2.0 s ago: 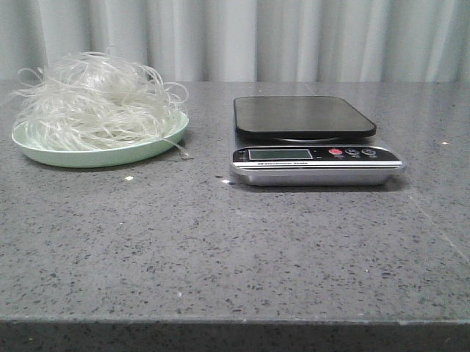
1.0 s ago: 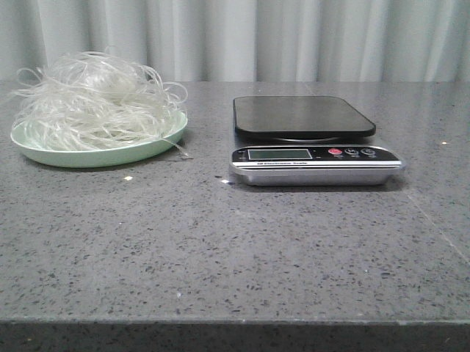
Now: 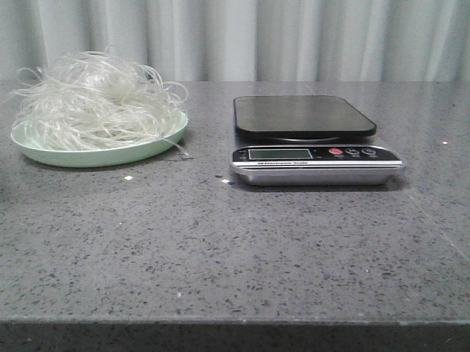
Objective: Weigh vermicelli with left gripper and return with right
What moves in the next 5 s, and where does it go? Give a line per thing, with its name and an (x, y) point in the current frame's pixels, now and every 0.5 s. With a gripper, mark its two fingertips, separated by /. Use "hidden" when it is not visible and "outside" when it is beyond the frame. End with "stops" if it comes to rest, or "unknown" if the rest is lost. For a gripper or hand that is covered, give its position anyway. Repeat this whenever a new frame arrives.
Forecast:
white vermicelli bundle: (100, 105) (100, 105) (100, 106) (102, 110) (104, 108) (96, 61) (201, 2) (278, 54) (289, 79) (285, 83) (277, 84)
left gripper: outside outside (41, 72)/(96, 82) (50, 101)/(109, 113) (75, 102)/(94, 107) (79, 15)/(98, 19) outside outside (278, 44)/(297, 48) (271, 44)/(300, 48) (250, 23)/(298, 23)

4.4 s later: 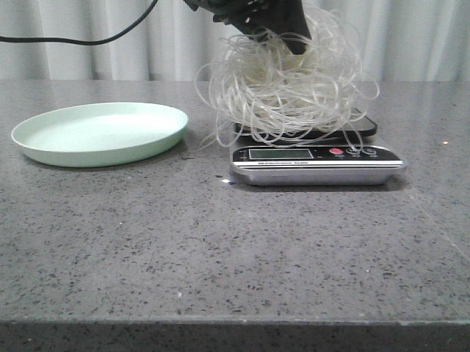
white vermicelli bundle: (286, 82) (278, 84) (275, 84) (275, 84) (275, 84) (275, 84) (275, 84) (275, 84) (275, 84) (274, 92) (272, 93)
left gripper: (276, 49)/(300, 54) (250, 24)/(298, 23) outside outside outside outside outside outside outside outside outside
right gripper: outside outside outside outside outside outside outside outside (260, 25)/(311, 31) (267, 69)/(321, 68) (275, 76)/(309, 74)

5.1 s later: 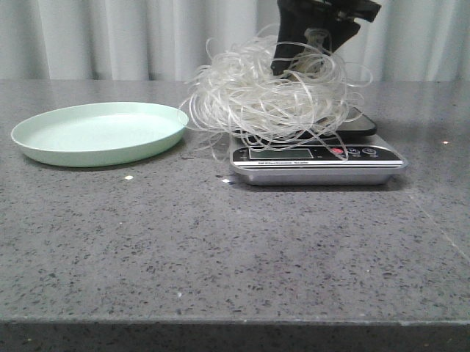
white vermicelli bundle: (272, 93) (266, 37) (165, 44) (104, 68) (104, 102) stops
right gripper: (277, 74)/(304, 73) outside outside outside (103, 73)/(137, 73) (91, 73)/(145, 78) (101, 34)/(149, 45) outside outside outside outside

